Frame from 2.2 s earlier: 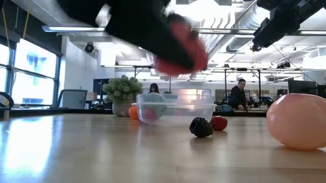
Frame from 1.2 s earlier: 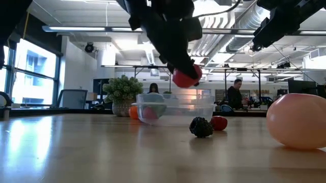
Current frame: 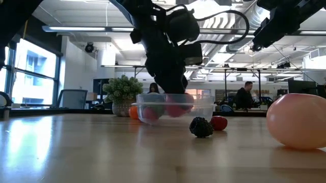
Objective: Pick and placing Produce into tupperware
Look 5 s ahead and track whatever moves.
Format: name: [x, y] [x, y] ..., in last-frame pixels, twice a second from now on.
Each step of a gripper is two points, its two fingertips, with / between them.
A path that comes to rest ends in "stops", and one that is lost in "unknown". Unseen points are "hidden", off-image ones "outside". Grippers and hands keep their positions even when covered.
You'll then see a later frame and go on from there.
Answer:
robot's left gripper: [188, 111]/[186, 109] [187, 111]/[186, 111] [188, 108]/[186, 110] [192, 85]/[190, 85] [189, 34]/[179, 14] [130, 45]/[111, 29] [124, 61]/[115, 49] [146, 87]/[142, 81] [184, 105]/[186, 106] [191, 116]/[195, 120] [191, 121]/[195, 123]

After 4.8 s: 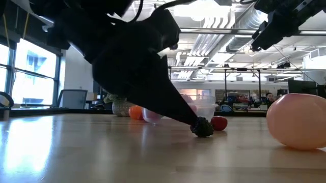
blackberry: [201, 127] [201, 127] hidden hidden [213, 130] [215, 130] [209, 101] [181, 48] [162, 67] [160, 85] [158, 102]
robot's left gripper: [190, 121]/[195, 124] [196, 129]/[201, 133] [208, 137]/[216, 145] [205, 139]/[211, 149] [206, 143]/[209, 148] [210, 140]/[214, 144] [210, 113]/[213, 114] [180, 46]/[181, 44] [158, 74]/[159, 74] [158, 89]/[159, 89] [158, 100]/[159, 101]

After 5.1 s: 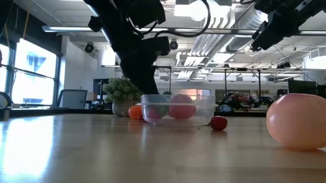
robot's left gripper: [158, 102]/[159, 103] [158, 103]/[159, 103] [158, 103]/[158, 103] [159, 101]/[160, 101] [164, 52]/[165, 48] [128, 38]/[127, 34] [118, 64]/[121, 64] [128, 72]/[130, 70] [134, 85]/[134, 85] [135, 96]/[134, 97] [135, 98]/[134, 99]

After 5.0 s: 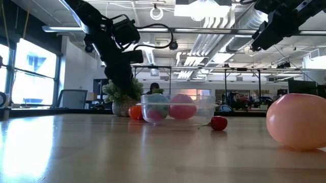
orange tangerine: [137, 112] [137, 112] [137, 112] [138, 112] [138, 112] [138, 112] [138, 112] [138, 112] [138, 112] [137, 102] [138, 96]
small potted plant: [123, 96] [126, 97] [127, 97] stops
robot's left gripper: [135, 98]/[134, 99] [137, 104]/[136, 104] [139, 108]/[137, 109] [140, 112]/[139, 113] [141, 112]/[139, 113] [142, 115]/[140, 116] [142, 115]/[140, 117] [142, 115]/[140, 116] [142, 115]/[141, 116] [141, 106]/[140, 105] [141, 101]/[140, 99]

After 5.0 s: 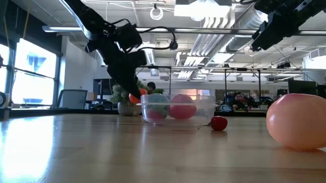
red pomegranate: [182, 107] [182, 107] [182, 107] [182, 107] [182, 107] [182, 107] [179, 107] [177, 107] [175, 107] [168, 106] [168, 106]
orange tangerine: [138, 96] [149, 72] [155, 71] [157, 87] [157, 94] [154, 101] [153, 106] [149, 107] [144, 108] [136, 107] [136, 107]
clear plastic container: [178, 111] [178, 111] [178, 111] [178, 111] [178, 111] [178, 111] [175, 110] [173, 110] [168, 110] [160, 110] [160, 110]
robot's left gripper: [141, 101]/[140, 99] [152, 76]/[151, 74] [159, 71]/[155, 69] [161, 92]/[157, 92] [162, 98]/[158, 100] [161, 98]/[158, 100] [162, 92]/[159, 92] [148, 98]/[145, 97] [142, 99]/[139, 98] [137, 98]/[132, 97] [143, 85]/[139, 84]

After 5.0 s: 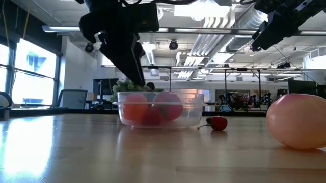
robot's left gripper: [143, 85]/[139, 84] [154, 57]/[153, 55] [153, 71]/[152, 68] [149, 88]/[148, 89] [153, 98]/[151, 99] [151, 103]/[150, 104] [151, 108]/[151, 109] [151, 112]/[150, 113] [155, 113]/[154, 115] stops

